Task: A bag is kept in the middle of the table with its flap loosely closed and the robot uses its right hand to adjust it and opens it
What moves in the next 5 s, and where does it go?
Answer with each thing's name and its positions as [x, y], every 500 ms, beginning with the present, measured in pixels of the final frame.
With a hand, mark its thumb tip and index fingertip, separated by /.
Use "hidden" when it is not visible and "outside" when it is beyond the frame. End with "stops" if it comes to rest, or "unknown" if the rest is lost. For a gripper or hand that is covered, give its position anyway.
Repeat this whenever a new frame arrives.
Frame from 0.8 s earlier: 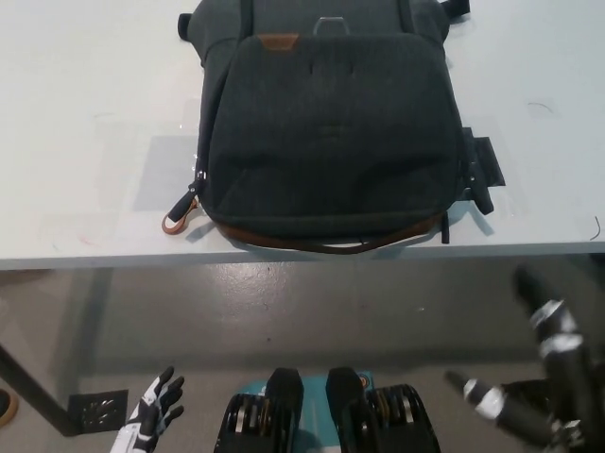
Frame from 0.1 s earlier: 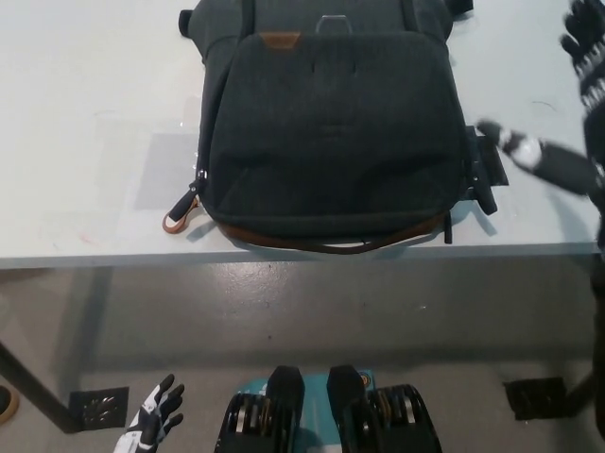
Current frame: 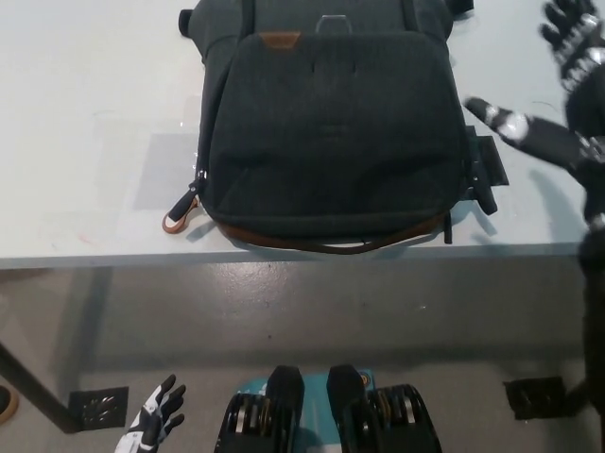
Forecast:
dark gray backpack with flap: [329, 117] [329, 117] [329, 117] [329, 117] [327, 117] [324, 117] [330, 115] [334, 115] [328, 130] [316, 178] [322, 195]
left robot hand: [155, 415]/[174, 376] [156, 427]/[174, 388] [156, 434]/[173, 395] [156, 435]/[173, 397] [156, 434]/[173, 397] [155, 431]/[172, 394] [156, 421]/[174, 385] [157, 414]/[175, 378] [157, 406]/[175, 370] [158, 395]/[175, 362] [156, 383]/[173, 350]
right robot hand: [466, 102]/[558, 0] [406, 77]/[458, 0] [390, 74]/[428, 0] [399, 82]/[437, 2] [385, 92]/[420, 15] [385, 78]/[404, 31] [413, 58]/[416, 33] [433, 105]/[434, 85] [419, 205]/[412, 181] [368, 328]/[348, 280] [380, 416]/[347, 347]

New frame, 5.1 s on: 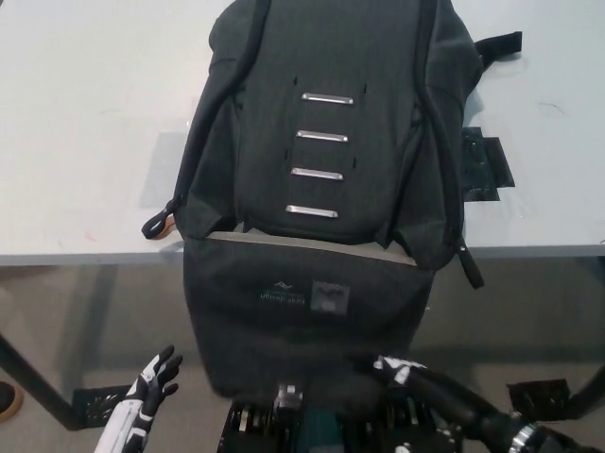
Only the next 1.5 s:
dark gray backpack with flap: [323, 196] [316, 206] stops
left robot hand: [155, 380]/[173, 346] [150, 374]/[167, 339] [146, 372]/[163, 337] [140, 371]/[157, 335]
right robot hand: [386, 431]/[350, 360] [442, 449]/[444, 362] [441, 426]/[483, 341] [444, 413]/[499, 332]

